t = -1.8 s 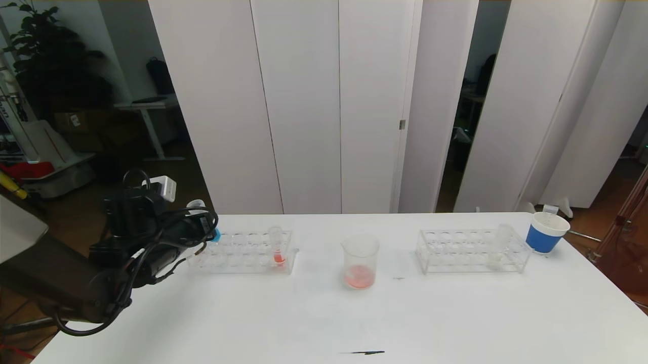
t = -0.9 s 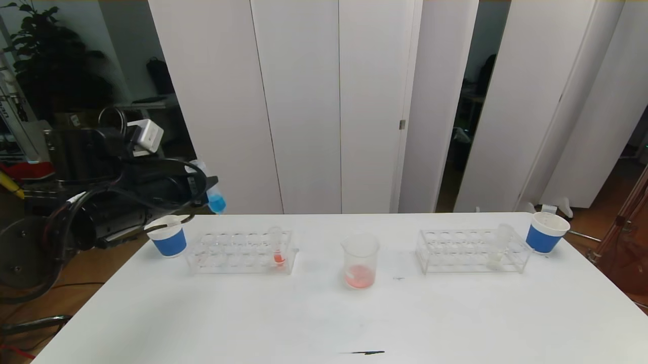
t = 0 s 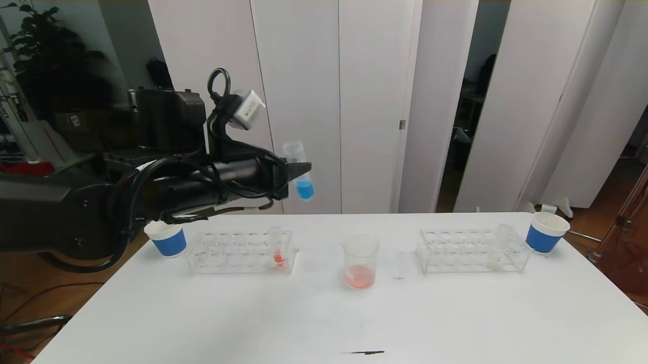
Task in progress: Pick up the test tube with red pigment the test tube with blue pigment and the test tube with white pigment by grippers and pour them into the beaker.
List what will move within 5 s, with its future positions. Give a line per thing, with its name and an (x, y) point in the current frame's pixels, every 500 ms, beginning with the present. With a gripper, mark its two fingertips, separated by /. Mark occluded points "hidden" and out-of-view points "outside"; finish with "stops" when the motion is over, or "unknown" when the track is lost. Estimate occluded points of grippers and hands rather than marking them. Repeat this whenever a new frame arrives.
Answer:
test tube with blue pigment: (299, 171) (321, 174) (329, 180) (325, 185) (325, 186) (328, 187) (332, 190) (336, 192) (340, 193) stops
left gripper: (289, 166)/(312, 166) (313, 166)/(333, 174) (326, 170)/(343, 185) (326, 174)/(340, 193) (327, 175)/(336, 196) (333, 176)/(337, 198) (338, 179)/(340, 200) (340, 181)/(341, 202) (344, 181)/(341, 202) (347, 183)/(342, 203) (350, 184)/(342, 203)

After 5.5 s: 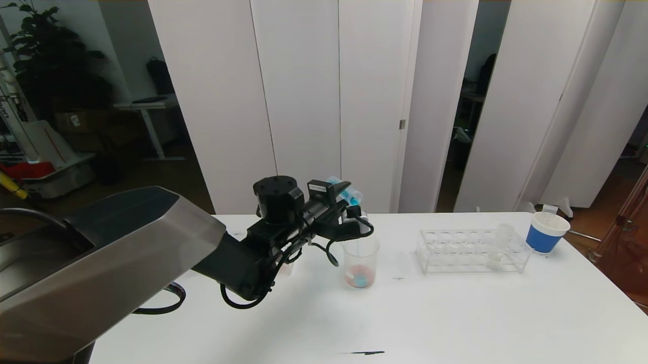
test tube with blue pigment: (346, 191) (346, 189) (346, 188) (346, 185) (346, 184) (347, 184) (345, 181) (327, 166) (294, 157) (248, 171) (219, 198)
left gripper: (351, 183)/(342, 202) (351, 180)/(342, 200) (351, 178)/(342, 199) (351, 176)/(341, 197) (352, 174)/(341, 195) (353, 175)/(342, 194) (351, 172)/(340, 191) (331, 155)/(328, 175) (292, 146)/(303, 162) (238, 165)/(261, 170) (209, 193)/(231, 194)

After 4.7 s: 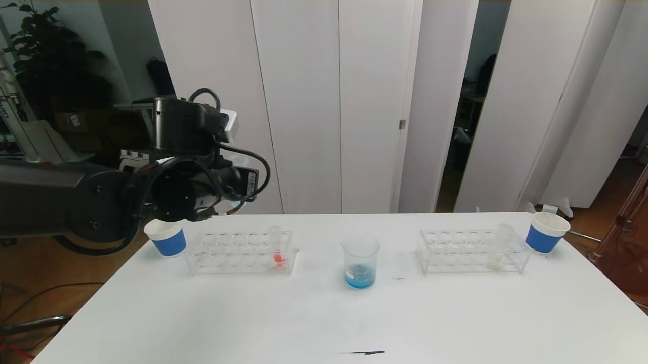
test tube with blue pigment: (233, 183) (212, 204) (184, 195) (175, 200) (166, 206) (162, 212) (167, 221) (171, 229) stops
left gripper: (223, 178)/(246, 180) (202, 199)/(223, 199) (174, 190)/(195, 189) (165, 195)/(186, 194) (156, 200)/(177, 199) (151, 205)/(174, 204) (155, 212)/(181, 211) (153, 215)/(185, 213) (138, 209)/(178, 207) (123, 204)/(167, 203) (62, 235)/(134, 241)

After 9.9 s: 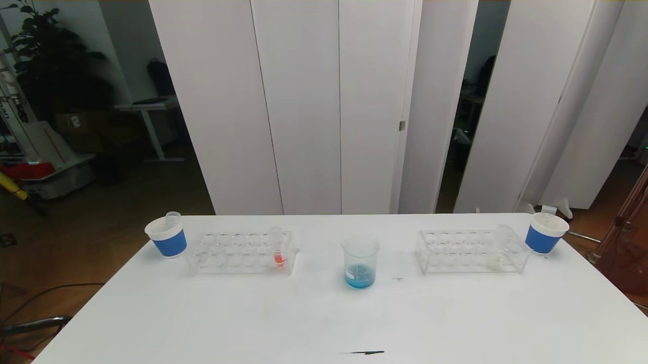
left gripper: outside outside (0, 295)/(36, 287) (73, 246)/(124, 242) (178, 215)/(236, 215) (222, 235)/(276, 236) (242, 242)/(288, 243) (252, 237)/(291, 237) (258, 233)/(290, 233) (264, 233)/(287, 232) (268, 233)/(285, 233)

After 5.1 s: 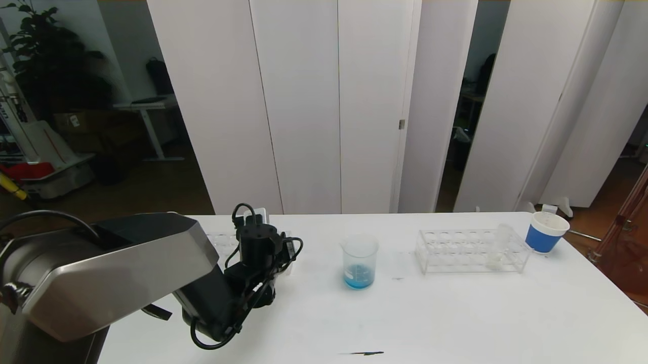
test tube with red pigment: hidden hidden hidden (253, 212) (253, 206) (254, 197) (274, 186) (303, 174) (325, 175) (339, 189) (348, 196)
left gripper: (268, 234)/(285, 234) (268, 234)/(285, 234) (263, 225)/(280, 225) (248, 207)/(268, 207) (244, 194)/(267, 193) (246, 184)/(270, 183) (266, 171)/(293, 172) (295, 160)/(322, 164) (319, 161)/(344, 174) (339, 179)/(355, 199) (355, 185)/(358, 206)

